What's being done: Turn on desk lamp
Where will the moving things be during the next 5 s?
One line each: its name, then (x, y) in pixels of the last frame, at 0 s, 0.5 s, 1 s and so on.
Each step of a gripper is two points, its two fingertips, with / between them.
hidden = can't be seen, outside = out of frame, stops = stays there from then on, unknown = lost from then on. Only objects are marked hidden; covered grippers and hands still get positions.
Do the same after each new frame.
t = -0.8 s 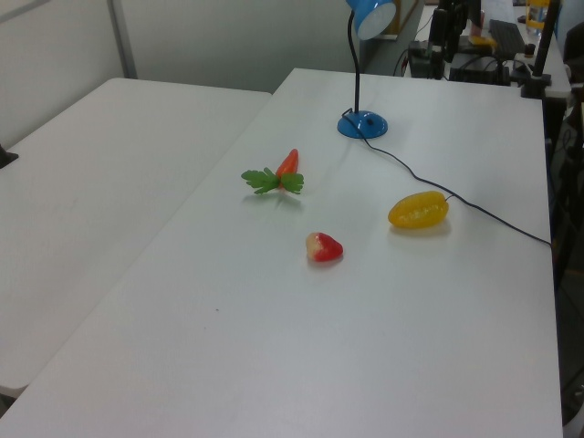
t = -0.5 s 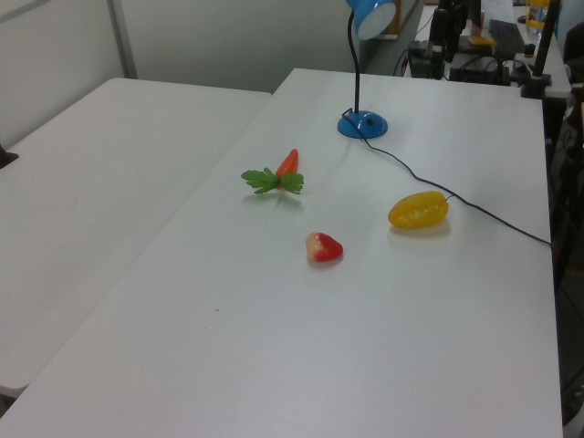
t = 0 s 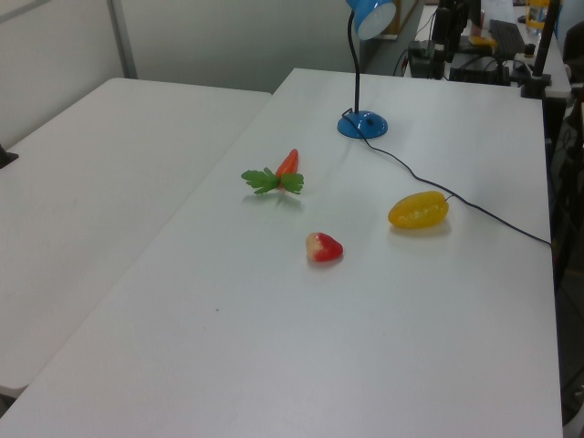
gripper: (452, 52)/(439, 62) (450, 57)/(441, 64) (452, 58)/(452, 58) (435, 59)/(435, 59) (423, 62)/(423, 62) (404, 85)/(404, 85) (393, 95)/(393, 96) (382, 104)/(382, 104) (377, 113)/(376, 113) (368, 119)/(368, 119) (367, 119)/(367, 119)

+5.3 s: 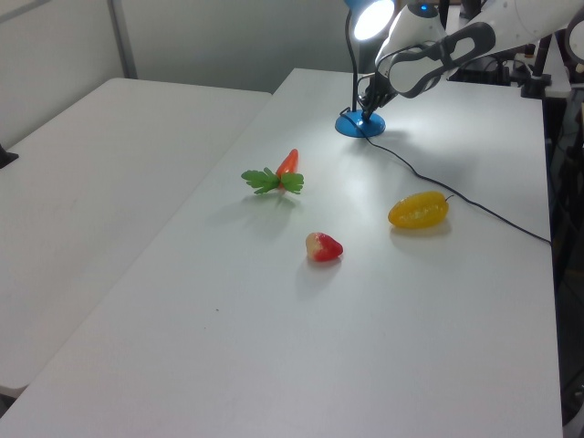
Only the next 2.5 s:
gripper: (365, 118)/(365, 118) (365, 107)/(365, 108) (374, 96)/(374, 96) (407, 91)/(407, 91) (438, 76)/(436, 77) (449, 62)/(439, 73)

